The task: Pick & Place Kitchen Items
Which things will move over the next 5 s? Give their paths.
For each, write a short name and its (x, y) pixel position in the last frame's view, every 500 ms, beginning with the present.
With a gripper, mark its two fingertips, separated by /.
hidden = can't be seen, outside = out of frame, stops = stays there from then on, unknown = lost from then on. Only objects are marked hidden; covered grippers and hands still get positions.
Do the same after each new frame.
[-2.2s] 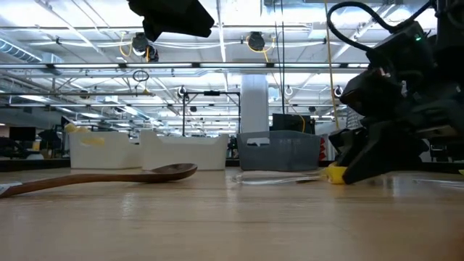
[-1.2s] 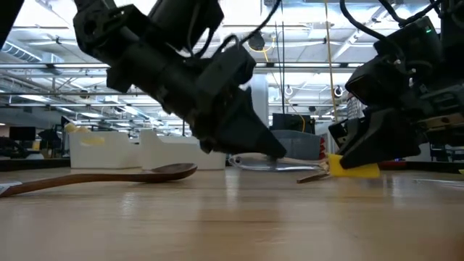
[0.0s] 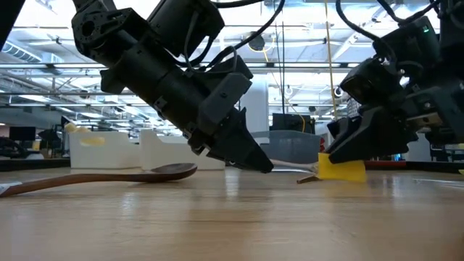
yellow spatula with clear handle: (308, 167) (270, 144) (233, 122) (210, 109) hidden hidden hidden hidden hidden hidden hidden
robot's left gripper: (269, 162)/(270, 161) (261, 139)/(262, 139) (217, 83)/(217, 83) (179, 117)/(179, 117) (181, 137)/(182, 138) (181, 150)/(183, 152) (190, 112)/(194, 112) (200, 96)/(201, 95) (204, 91)/(205, 90) stops
robot's right gripper: (336, 157)/(330, 157) (321, 112)/(308, 118) (326, 118)/(311, 122) (327, 122)/(313, 125) (326, 123)/(313, 125) (330, 119)/(314, 125) (371, 92)/(343, 101) (436, 93)/(408, 109) outside outside (380, 159)/(378, 156)

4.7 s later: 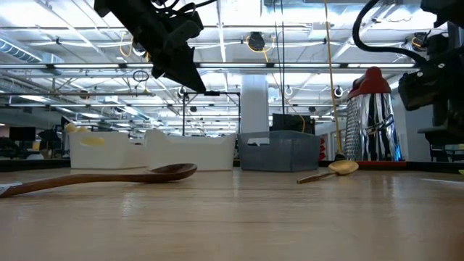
green spatula with clear handle: (448, 183) (445, 183) (446, 183) (449, 183) (444, 175) (427, 155) (392, 129) (329, 96) (305, 92) (305, 96) (290, 77)
robot's left gripper: (205, 90)/(205, 90) (205, 90)/(205, 90) (205, 90)/(205, 90) (205, 90)/(205, 90) (205, 90)/(205, 89) (205, 89)/(205, 89) (205, 89)/(205, 89) (221, 79)/(221, 79) (231, 85)/(233, 84) (255, 47)/(258, 40) (260, 37)/(264, 28)
robot's right gripper: outside/(463, 178) (352, 152)/(350, 150) outside/(459, 163) outside outside outside (424, 133)/(424, 133) (344, 111)/(344, 111) (318, 112)/(318, 112) (327, 125)/(327, 125) (304, 104)/(304, 104)

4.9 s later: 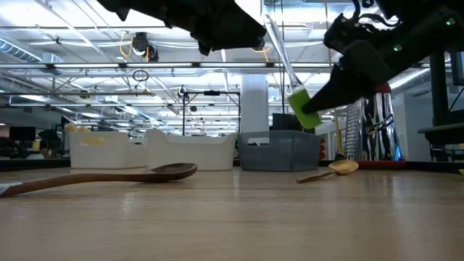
green spatula with clear handle: (293, 78) (278, 76) (272, 83) (271, 82) (271, 82) (271, 82) (272, 76) (274, 70) (263, 70) (243, 73) (218, 75)
robot's left gripper: (258, 41)/(263, 32) (261, 35)/(265, 26) (260, 39)/(263, 33) (261, 36)/(261, 36) (259, 42)/(259, 41) (262, 33)/(262, 33) (264, 28)/(264, 27) (262, 32)/(263, 32) (262, 33)/(262, 32) (260, 41)/(260, 40) (216, 40)/(216, 40)
robot's right gripper: (309, 107)/(309, 107) (291, 106)/(291, 106) (286, 111)/(287, 111) (286, 110)/(286, 110) (285, 108)/(286, 109) (291, 118)/(292, 119) (292, 118)/(292, 118) (288, 113)/(288, 113) (282, 103)/(282, 103) (282, 103)/(283, 104) (288, 112)/(289, 114)

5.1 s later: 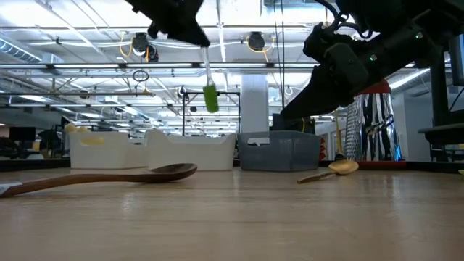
green spatula with clear handle: (208, 74) (207, 112) (200, 138) hidden hidden hidden hidden hidden hidden hidden hidden
light wooden spoon: (331, 172) (331, 172) (331, 172) (331, 172) (331, 172) (331, 172) (331, 172) (331, 172) (331, 172) (329, 173) (315, 154)
robot's left gripper: (209, 43)/(209, 43) (207, 89)/(207, 89) (196, 114)/(197, 113) (185, 124)/(193, 124) (213, 87)/(220, 82) (215, 77)/(220, 68) (215, 78)/(220, 69) (214, 80)/(219, 72) stops
robot's right gripper: (288, 112)/(289, 114) (289, 114)/(290, 116) (288, 113)/(289, 115) (289, 113)/(289, 115) (293, 117)/(292, 118) (309, 139)/(306, 137) (328, 158)/(316, 155) (343, 160)/(326, 160) (341, 175)/(326, 174) (335, 177)/(333, 177) (332, 165)/(331, 165)

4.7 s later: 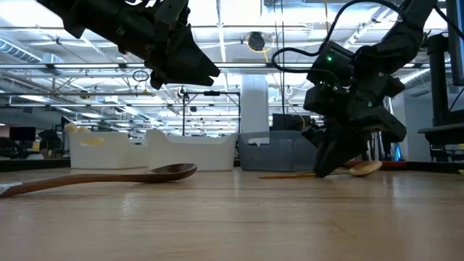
light wooden spoon: (328, 173) (307, 141) (286, 109) (273, 111) (273, 135) (276, 148) (276, 152) stops
robot's left gripper: (214, 80)/(219, 72) (213, 81)/(218, 73) (213, 82)/(218, 74) (213, 82)/(218, 74) (213, 85)/(218, 78) (213, 86)/(218, 79) (213, 86)/(217, 79) (212, 86)/(217, 78) (181, 108)/(185, 98) (124, 137)/(130, 126) (111, 178)/(117, 173)
robot's right gripper: (335, 177)/(333, 177) (325, 143)/(323, 143) (283, 100)/(282, 99) (270, 102)/(269, 102) (276, 125)/(276, 125) (278, 138)/(278, 138) (278, 131)/(276, 130) (272, 99)/(269, 98) (277, 80)/(267, 85) (304, 57)/(284, 65) (395, 59)/(350, 77)

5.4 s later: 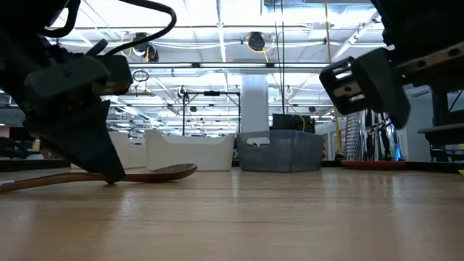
dark wooden spoon: (100, 178) (106, 175) (212, 97) (230, 110) (247, 123) (260, 134) (265, 141) (270, 147) stops
robot's left gripper: (117, 183)/(122, 180) (127, 177)/(127, 176) (229, 98)/(230, 98) (268, 59)/(269, 59) (268, 114)/(269, 114) (268, 133)/(269, 133) (272, 134)/(277, 133) (277, 109)/(281, 108) (260, 52)/(264, 49) (241, 26)/(245, 23) (238, 23)/(242, 20)
robot's right gripper: (457, 113)/(393, 126) (454, 130)/(392, 140) (442, 121)/(394, 129) (419, 93)/(387, 97) (408, 90)/(380, 92) (404, 88)/(376, 90) (396, 95)/(369, 98) (410, 75)/(364, 88) outside/(401, 111) outside/(435, 212) outside

